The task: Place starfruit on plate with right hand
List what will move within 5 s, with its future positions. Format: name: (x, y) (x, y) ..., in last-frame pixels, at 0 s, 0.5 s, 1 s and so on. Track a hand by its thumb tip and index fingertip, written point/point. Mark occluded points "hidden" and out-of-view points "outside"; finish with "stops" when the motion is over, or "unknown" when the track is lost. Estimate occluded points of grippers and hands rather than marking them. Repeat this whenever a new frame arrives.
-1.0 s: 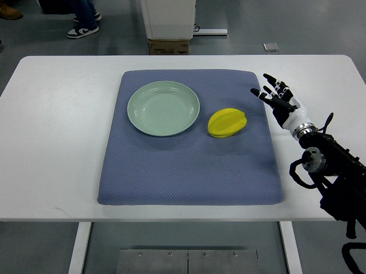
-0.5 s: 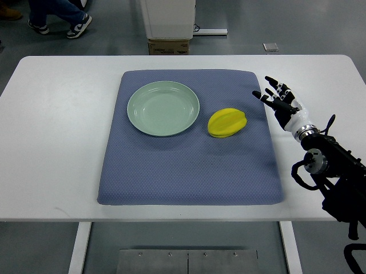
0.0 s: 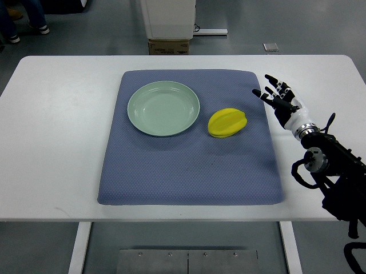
yellow starfruit: (227, 123) (227, 123) (227, 123) (227, 123) (227, 123) (227, 123) (227, 123) (227, 123) (228, 121) (230, 119) (230, 95)
right robot hand: (253, 91)/(265, 75) (253, 86)/(265, 71) (245, 89)/(255, 68) (237, 92)/(244, 65) (227, 99)/(229, 68) (205, 127)/(193, 93) (214, 132)/(202, 100) (224, 137)/(211, 107) (226, 135)/(215, 107) (227, 132)/(218, 106) (226, 106)/(220, 81)

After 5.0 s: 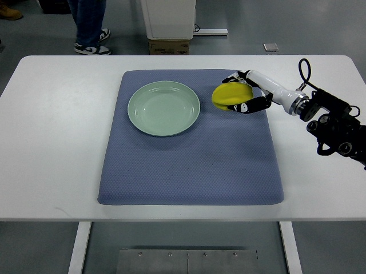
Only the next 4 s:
yellow starfruit: (232, 96) (191, 71) (177, 74) (165, 94) (173, 116) (177, 111) stops
right robot hand: (228, 107)/(222, 82) (186, 83)/(181, 55) (173, 86)/(166, 59) (162, 107)/(151, 81) (171, 127)/(161, 104) (172, 121)/(159, 91) (189, 105)/(184, 78) (209, 87)/(216, 64) (226, 72)/(242, 54)

